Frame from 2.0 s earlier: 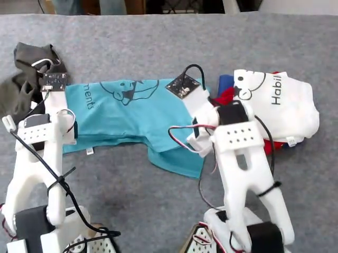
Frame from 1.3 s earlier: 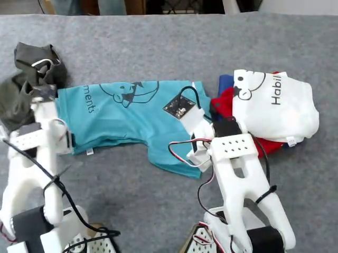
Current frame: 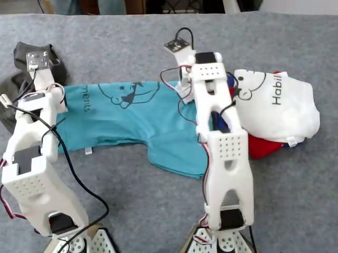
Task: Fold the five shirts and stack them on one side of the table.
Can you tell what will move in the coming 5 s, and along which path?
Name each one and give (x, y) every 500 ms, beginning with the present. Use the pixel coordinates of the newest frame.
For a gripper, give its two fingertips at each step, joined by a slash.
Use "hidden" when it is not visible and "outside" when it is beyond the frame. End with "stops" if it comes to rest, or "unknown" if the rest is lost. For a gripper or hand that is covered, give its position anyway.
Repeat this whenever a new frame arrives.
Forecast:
dark gray shirt: (30, 86) (30, 86) (27, 86) (15, 86) (7, 87) (6, 89) (8, 88) stops
left gripper: (63, 112)/(59, 113) (52, 95)/(48, 97) (42, 90)/(38, 92) outside (60, 65)/(45, 73) (64, 76)/(49, 84) (66, 86)/(54, 92) (66, 91)/(60, 94) (59, 93)/(54, 96) (52, 96)/(48, 98) (52, 96)/(44, 100)
right gripper: (187, 99)/(192, 97) (190, 93)/(194, 91) (181, 96)/(185, 94) (176, 98)/(180, 95) (176, 91)/(181, 89) (177, 87)/(184, 83) (177, 87)/(186, 82) (177, 87)/(186, 82) (177, 88)/(184, 84) (177, 89)/(183, 86) (185, 89)/(189, 86)

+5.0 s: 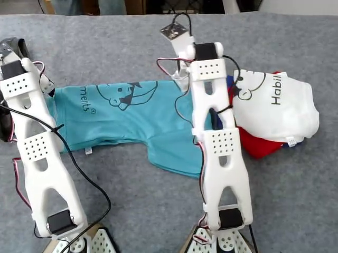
left gripper: (52, 96)/(44, 100) (55, 90)/(49, 94) (84, 105)/(80, 106) (77, 93)/(72, 95) (82, 126)/(77, 127) (84, 138)/(79, 138) (81, 128)/(76, 128) (79, 118)/(74, 118) (73, 111)/(68, 111) (67, 103)/(62, 105) (55, 119)/(50, 121)
right gripper: (185, 89)/(189, 86) (193, 89)/(197, 86) (194, 95)/(199, 93) (202, 88)/(206, 86) (200, 99)/(204, 98) (199, 108)/(204, 107) (201, 112)/(205, 111) (202, 116)/(206, 114) (198, 130)/(203, 128) (194, 145)/(199, 141) (181, 163)/(185, 153)

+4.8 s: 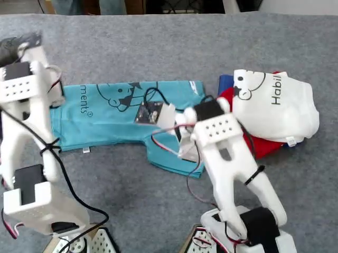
teal printed shirt: (135, 120) (135, 120) (135, 120) (135, 120) (134, 120) (132, 117) (129, 115) stops
left gripper: (57, 107)/(52, 109) (52, 136)/(47, 139) (51, 142)/(46, 145) (51, 142)/(46, 145) (51, 142)/(46, 145) (51, 142)/(46, 145) (51, 142)/(46, 145) (51, 142)/(46, 145) (51, 142)/(46, 145) (51, 142)/(46, 145) (54, 134)/(45, 140)
right gripper: (186, 157)/(191, 150) (174, 171)/(177, 157) (171, 176)/(175, 162) (170, 173)/(173, 167) (169, 167)/(172, 163) (169, 141)/(172, 137) (168, 123)/(171, 116) (165, 113)/(168, 103) (161, 110)/(165, 102) (152, 116)/(155, 111) (159, 104)/(162, 100)

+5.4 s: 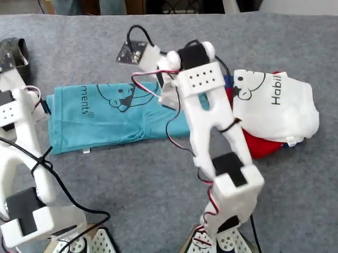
teal printed shirt: (128, 113) (128, 113) (126, 114) (115, 115) (105, 116) (125, 113) (141, 110) stops
left gripper: (50, 114)/(36, 124) (58, 120)/(42, 127) (61, 124)/(47, 129) (47, 122)/(44, 125) (54, 110)/(51, 113) (118, 104)/(114, 105) (171, 100)/(167, 99) (167, 84)/(158, 86) (119, 53)/(105, 59) (31, 93)/(27, 96) (48, 116)/(44, 119)
right gripper: (169, 106)/(172, 102) (171, 121)/(175, 117) (173, 132)/(176, 128) (175, 129)/(179, 125) (188, 116)/(192, 112) (211, 124)/(215, 120) (232, 130)/(237, 126) (238, 126)/(242, 122) (220, 118)/(225, 113) (160, 103)/(166, 99) (176, 88)/(180, 85)

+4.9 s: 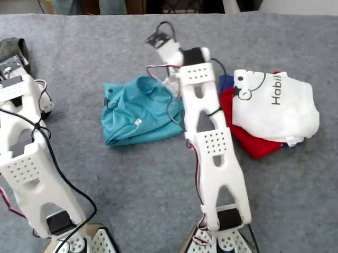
right gripper: (174, 92)/(179, 89) (178, 78)/(183, 75) (167, 85)/(172, 81) (150, 103)/(156, 98) (152, 103)/(157, 99) (157, 100)/(162, 96) (158, 101)/(164, 96) (152, 104)/(159, 98) (152, 99)/(159, 94) (155, 102)/(160, 99) (154, 101)/(160, 96)

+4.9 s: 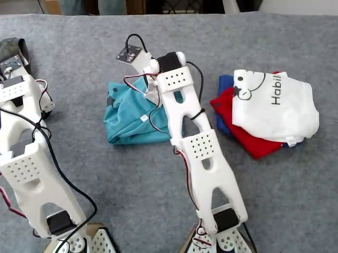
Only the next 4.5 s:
teal printed shirt: (144, 111) (144, 111) (143, 112) (143, 112) (143, 112) (143, 112) (143, 112) (144, 112) (148, 112) (154, 112)
right gripper: (155, 101)/(160, 97) (152, 99)/(159, 94) (152, 101)/(158, 96) (152, 106)/(158, 101) (152, 101)/(157, 97) (150, 102)/(154, 98) (150, 102)/(154, 98) (165, 99)/(169, 95) (179, 116)/(183, 113) (188, 127)/(193, 124)

